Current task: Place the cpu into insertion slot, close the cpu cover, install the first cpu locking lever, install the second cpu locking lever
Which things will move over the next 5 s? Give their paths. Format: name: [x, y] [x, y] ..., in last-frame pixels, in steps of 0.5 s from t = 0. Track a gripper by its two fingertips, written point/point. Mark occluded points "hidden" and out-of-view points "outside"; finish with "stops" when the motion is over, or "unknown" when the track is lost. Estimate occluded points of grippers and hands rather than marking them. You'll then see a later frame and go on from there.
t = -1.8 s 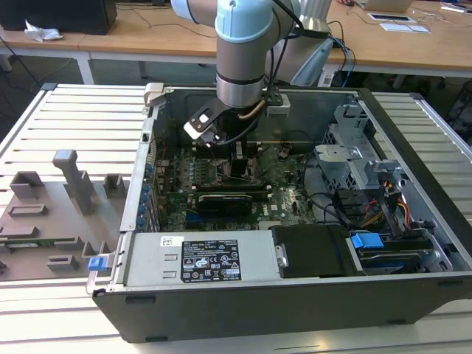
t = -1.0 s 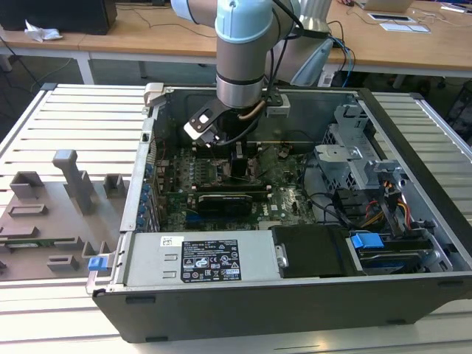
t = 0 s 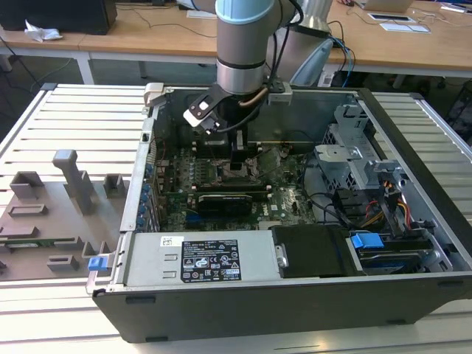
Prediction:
gripper: [236, 173]/[234, 159] [236, 161]/[236, 159] [236, 154]/[236, 154] [237, 148]/[237, 148] [237, 147]/[237, 146] [237, 147]/[237, 146] [237, 146]/[237, 146] [243, 146]/[243, 146] [249, 147]/[249, 146] [257, 147]/[257, 146] [265, 146]/[265, 146]

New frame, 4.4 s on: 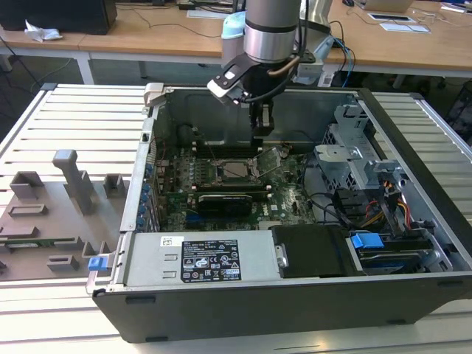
gripper: [255, 147]/[255, 146] [264, 146]/[264, 146] [272, 146]/[272, 146] [281, 146]/[281, 146] [288, 146]/[288, 146] [294, 146]/[294, 146] [300, 146]/[300, 146] [299, 149]/[299, 149] [298, 152]/[298, 152] stops

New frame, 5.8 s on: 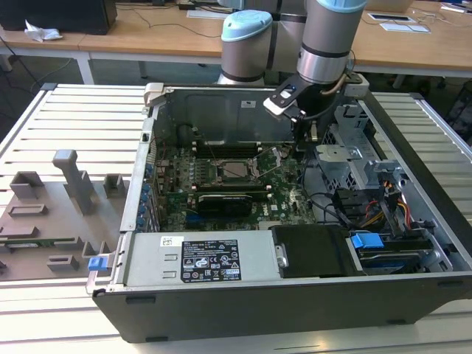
metal CPU socket cover: [267, 162] [267, 162] [267, 162] [266, 161] [264, 160] [263, 159] [261, 158] [259, 158] [258, 157] [256, 157] [254, 156]
gripper: [296, 158]/[296, 158] [291, 158]/[291, 158] [286, 159]/[286, 159] [282, 159]/[282, 159] [279, 159]/[279, 159] [276, 159]/[276, 159] [272, 159]/[272, 159] [269, 159]/[269, 159] [267, 159]/[267, 159] [265, 159]/[265, 159] [261, 159]/[261, 159]

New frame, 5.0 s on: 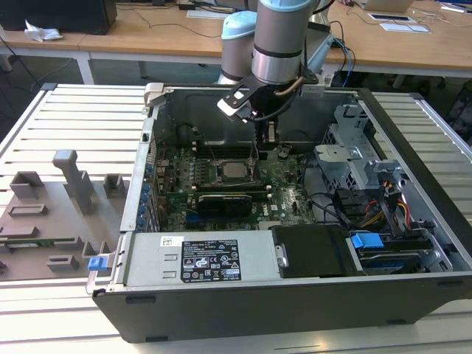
metal CPU socket cover: [254, 156] [252, 157] [250, 157] [248, 157] [246, 157] [245, 158] [243, 159] [242, 161] [240, 163] [238, 166] [236, 168]
gripper: [261, 159]/[261, 159] [258, 160]/[258, 159] [254, 160]/[254, 160] [249, 160]/[249, 160] [247, 160]/[247, 160] [244, 160]/[244, 160] [242, 160]/[241, 160] [239, 162]/[239, 162] [235, 165]/[235, 165] [227, 167]/[227, 167] [220, 168]/[220, 168]

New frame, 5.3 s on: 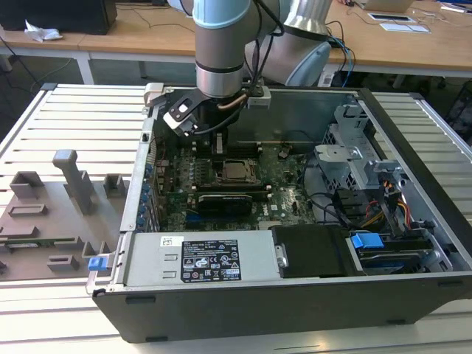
gripper: [218, 169]/[218, 169] [219, 169]/[219, 169] [220, 170]/[220, 170] [223, 170]/[223, 170] [228, 170]/[228, 170] [233, 168]/[233, 168] [238, 169]/[238, 169] [239, 166]/[239, 165] [240, 159]/[240, 159] [240, 153]/[240, 152] [241, 147]/[241, 147]

